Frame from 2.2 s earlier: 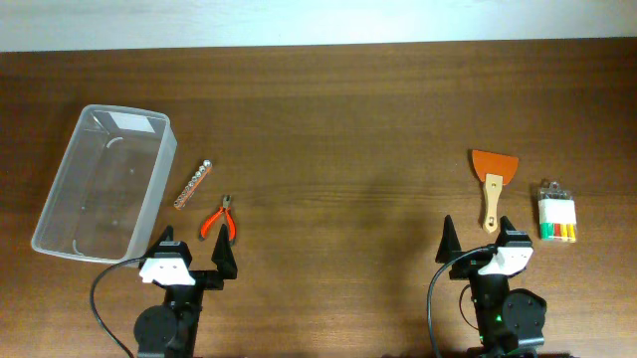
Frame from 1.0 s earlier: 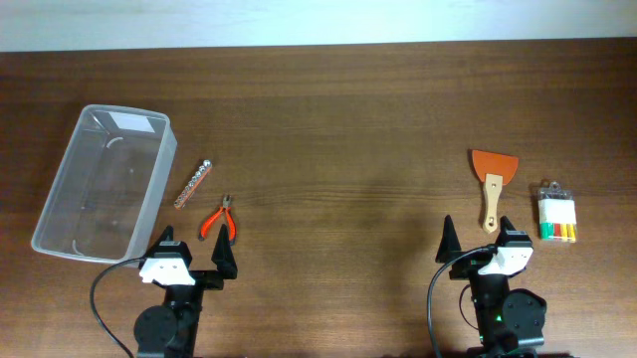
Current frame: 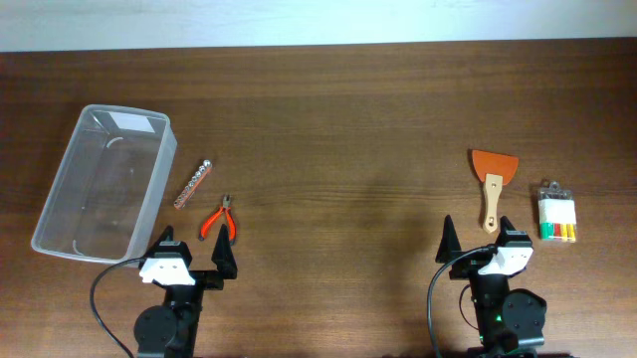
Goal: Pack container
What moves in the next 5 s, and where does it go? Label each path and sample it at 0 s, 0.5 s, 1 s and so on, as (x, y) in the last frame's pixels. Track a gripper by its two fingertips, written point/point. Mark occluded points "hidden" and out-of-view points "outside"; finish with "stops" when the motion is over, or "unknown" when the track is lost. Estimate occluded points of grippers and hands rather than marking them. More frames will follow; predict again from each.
clear plastic container: (105, 184) (105, 184) (105, 184) (105, 184) (105, 184) (105, 184) (105, 184) (105, 184) (108, 177) (108, 172) (108, 170)
robot's left gripper: (172, 227)/(222, 227) (171, 227)/(222, 227) (167, 228)/(218, 226) (111, 217)/(170, 194) (111, 220)/(162, 187) (77, 267)/(94, 214) (90, 275)/(106, 231) (96, 276)/(110, 239) (96, 264)/(105, 244) (100, 258)/(105, 247) (102, 254)/(106, 245)
robot's right gripper: (449, 217)/(500, 218) (449, 217)/(500, 218) (448, 215)/(499, 214) (449, 188)/(505, 185) (438, 168)/(491, 164) stops

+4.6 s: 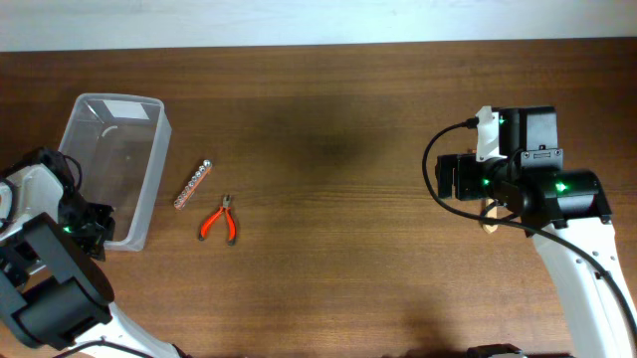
clear plastic container: (108, 171) (108, 170) (108, 167) (104, 164) (102, 156) (172, 152) (272, 160) (331, 169) (330, 179) (329, 185) (329, 185)
robot's left gripper: (100, 258)/(105, 247) (102, 254)/(106, 245) (103, 252)/(107, 243) (94, 233)/(95, 232) (92, 230)/(93, 228) (123, 155)/(125, 153) (242, 154)/(245, 154) (256, 191)/(259, 192) (248, 202)/(262, 204) (243, 155)/(261, 159) (167, 122)/(212, 131)
robot's right gripper: (437, 170)/(490, 167) (437, 170)/(490, 167) (437, 170)/(490, 167) (437, 170)/(490, 167) (438, 170)/(491, 167) (459, 164)/(516, 164) (528, 168)/(587, 193) stops

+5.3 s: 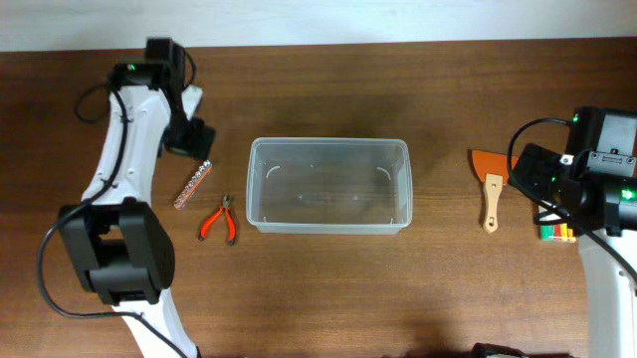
orange rail of metal sockets: (193, 184) (193, 184) (193, 184) (195, 186) (197, 187) (198, 183) (213, 160) (294, 148) (307, 177) (317, 201) (317, 201)
robot's left gripper: (153, 140)/(200, 152) (174, 171)/(212, 188) (172, 169)/(210, 186) (186, 175)/(212, 186) (194, 180)/(208, 185) (199, 183)/(203, 184) (194, 130)/(200, 132) (323, 149)/(326, 155) (325, 199)/(327, 204) (309, 176)/(324, 212) (146, 124)/(202, 148)

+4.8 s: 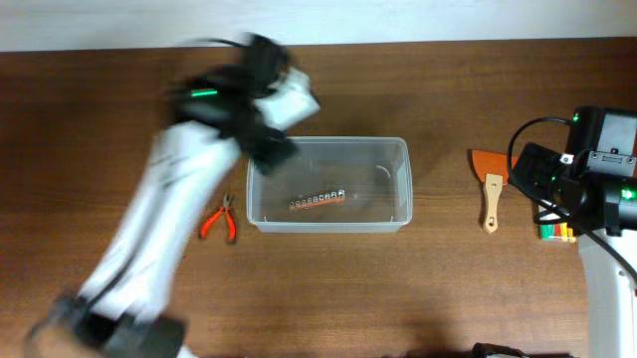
red-handled pliers: (219, 221) (219, 221) (219, 221) (216, 220) (214, 219) (217, 214) (219, 212) (217, 153) (293, 163) (308, 183) (305, 188)
robot's left gripper: (234, 110)/(272, 150) (143, 171)/(194, 183) (166, 207)/(209, 220) (172, 217)/(212, 229) (190, 216)/(204, 222) (205, 213)/(211, 216) (208, 214)/(210, 215) (201, 146)/(204, 147) (304, 152)/(305, 155) (300, 170)/(313, 200) (239, 114)/(273, 152)
robot's right gripper: (526, 166)/(584, 191) (526, 166)/(584, 191) (526, 166)/(584, 191) (526, 166)/(584, 191) (525, 166)/(582, 191) (524, 166)/(582, 190) (524, 166)/(582, 190) (524, 166)/(582, 190) (524, 166)/(582, 190) (524, 166)/(582, 191) (523, 179)/(582, 203)

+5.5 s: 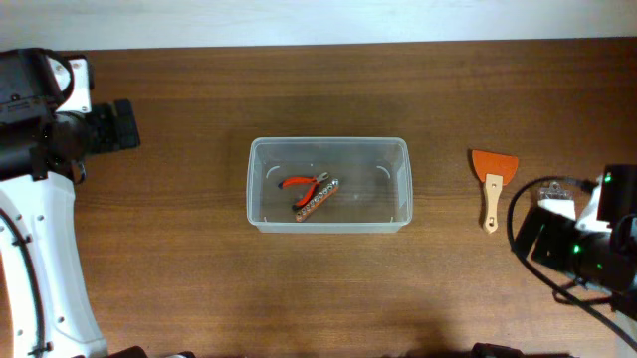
orange scraper with wooden handle: (494, 189) (494, 189) (494, 189) (494, 189) (494, 189) (494, 189) (494, 190) (494, 191) (499, 190) (494, 160) (486, 122)
robot's left gripper: (73, 127)/(134, 118) (94, 151)/(150, 139) (90, 153)/(146, 141) stops
robot's right gripper: (522, 231)/(586, 259) (493, 180)/(546, 198) (478, 176)/(525, 190) (485, 189)/(529, 205) (474, 206)/(518, 221) (472, 202)/(514, 217) (480, 204)/(506, 213) (487, 207)/(497, 210) (489, 207)/(496, 210) (490, 208)/(495, 209) (495, 197)/(500, 198)

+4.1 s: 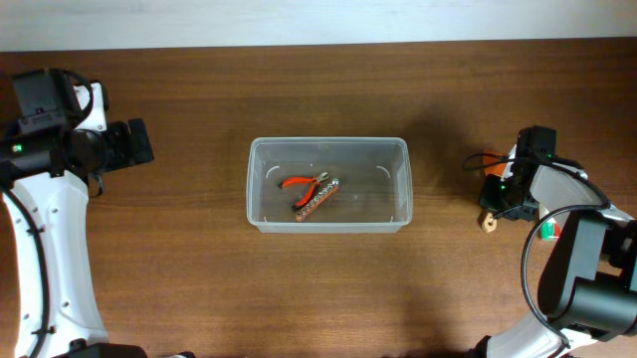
orange scraper with wooden handle: (501, 190) (493, 152) (485, 114) (400, 104) (343, 163) (343, 199) (345, 200) (345, 202) (347, 203) stops
robot's left gripper: (90, 152)/(146, 140) (90, 152)/(146, 140) (85, 152)/(142, 140) (83, 152)/(141, 141) (83, 152)/(141, 141) (83, 153)/(141, 143) (83, 153)/(141, 142) (83, 152)/(141, 142) (81, 146)/(139, 136) (78, 138)/(136, 128) (78, 138)/(136, 128)
robot's right gripper: (489, 207)/(496, 210) (490, 208)/(495, 209) (499, 176)/(504, 178) (407, 134)/(411, 129) (359, 184)/(360, 179) (356, 214)/(363, 186) (372, 152)/(395, 120) (591, 149)/outside (565, 190)/(619, 212) (537, 240)/(595, 266) (542, 218)/(597, 229)

